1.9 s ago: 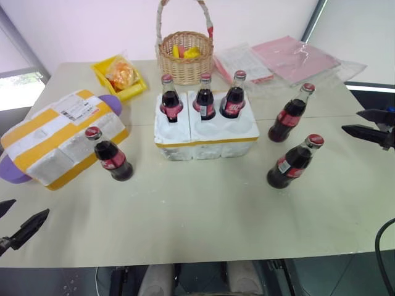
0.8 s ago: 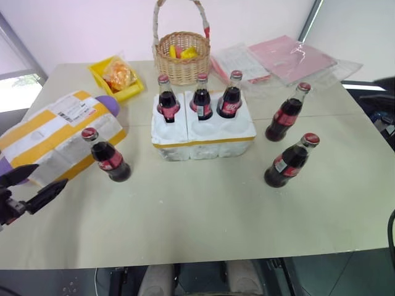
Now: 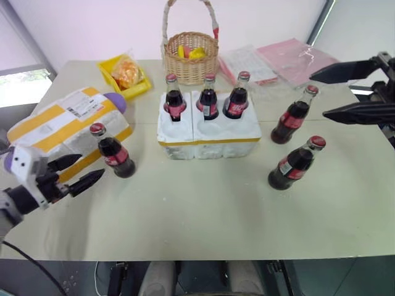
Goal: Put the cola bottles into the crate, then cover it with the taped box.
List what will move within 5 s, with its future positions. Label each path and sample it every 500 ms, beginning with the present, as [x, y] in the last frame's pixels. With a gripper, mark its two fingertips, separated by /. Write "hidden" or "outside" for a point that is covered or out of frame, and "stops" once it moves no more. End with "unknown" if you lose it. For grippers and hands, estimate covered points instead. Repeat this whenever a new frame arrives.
glass cola bottle: [114, 155] [114, 155] [114, 153] [112, 135] [143, 87] [164, 98] [171, 111] [173, 116] [173, 120] stops
left gripper: [82, 155]/[105, 169] [105, 149]/[124, 161] [116, 146]/[135, 157] [121, 134]/[137, 145] [156, 93]/[171, 106] [174, 102]/[184, 114] [174, 109]/[182, 125] [153, 101]/[163, 121] [139, 106]/[146, 131] [154, 126]/[157, 153] [160, 129]/[164, 155]
right gripper: [309, 78]/[322, 114] [307, 82]/[319, 117] [305, 84]/[316, 118] [303, 84]/[314, 119] [296, 88]/[306, 122] [297, 93]/[304, 125] [297, 94]/[302, 125] [299, 95]/[302, 126] [305, 99]/[305, 128] [330, 145]/[321, 171] [321, 159]/[305, 177]

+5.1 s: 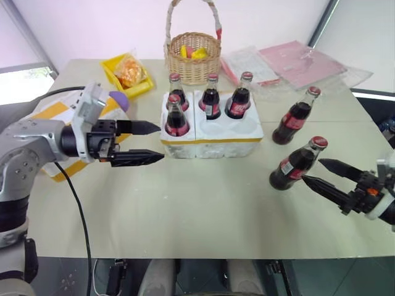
glass cola bottle: [295, 166] [295, 166] [298, 161] [301, 101] [226, 94] [212, 109] [202, 116] [206, 117] stops
left gripper: [161, 129]/[165, 155] [164, 122]/[168, 149] [164, 121]/[169, 149] [157, 134]/[166, 159] [154, 131]/[167, 156] [151, 130]/[165, 154] [151, 128]/[165, 152] [155, 126]/[168, 151] [160, 125]/[172, 150] [170, 125]/[180, 154] [168, 126]/[179, 154]
right gripper: [318, 160]/[302, 177] [303, 162]/[286, 175] [295, 159]/[278, 166] [289, 106]/[270, 116] [220, 99]/[207, 110] [208, 112]/[196, 126] [201, 107]/[191, 126] [233, 109]/[221, 130] [271, 117]/[257, 134] [299, 115]/[283, 124] [288, 114]/[272, 123]

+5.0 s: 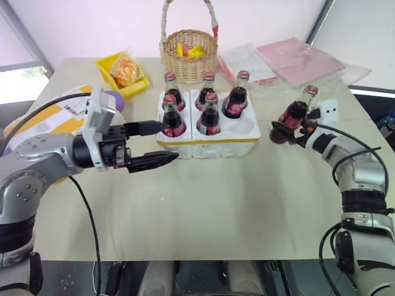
glass cola bottle: [291, 117] [289, 118] [284, 66] [258, 93] [239, 115] stops
white foam box with yellow tape: [66, 135] [66, 135] [66, 135] [66, 135] [66, 135] [66, 135] [66, 135] [66, 135] [66, 135] [66, 127] [68, 120]
left gripper: [168, 126]/[179, 154] [167, 125]/[180, 153] [168, 125]/[180, 152] [167, 126]/[180, 154] [166, 126]/[179, 154] [129, 137]/[147, 161] [22, 188]/[55, 200] [0, 188]/[22, 194] [15, 163]/[30, 176] [19, 150]/[28, 160] [21, 141]/[27, 148]
right gripper: [288, 114]/[272, 123] [286, 113]/[270, 121] [272, 70]/[254, 80] [249, 93]/[235, 110] [235, 112]/[222, 133] [260, 106]/[253, 129] [276, 97]/[280, 128] [273, 91]/[275, 123] [276, 90]/[280, 124] stops

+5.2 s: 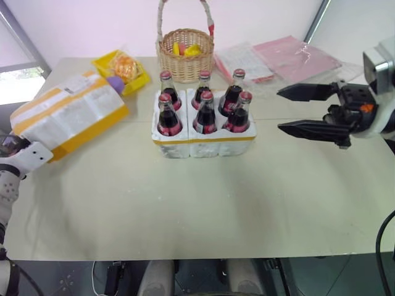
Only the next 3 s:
white foam box with yellow tape: [68, 117] [74, 113] [133, 85] [192, 56] [208, 89] [206, 95] [206, 97]
left gripper: [22, 138]/[27, 144] [23, 130]/[28, 137] [65, 90]/[69, 97] [107, 50]/[110, 57] [139, 73]/[140, 80] [141, 77]/[140, 92] [124, 98]/[124, 116]
right gripper: [276, 93]/[277, 126] [279, 93]/[278, 126] [285, 98]/[283, 128] [292, 103]/[287, 129] [296, 102]/[291, 126] [294, 102]/[288, 127] [290, 100]/[284, 125]

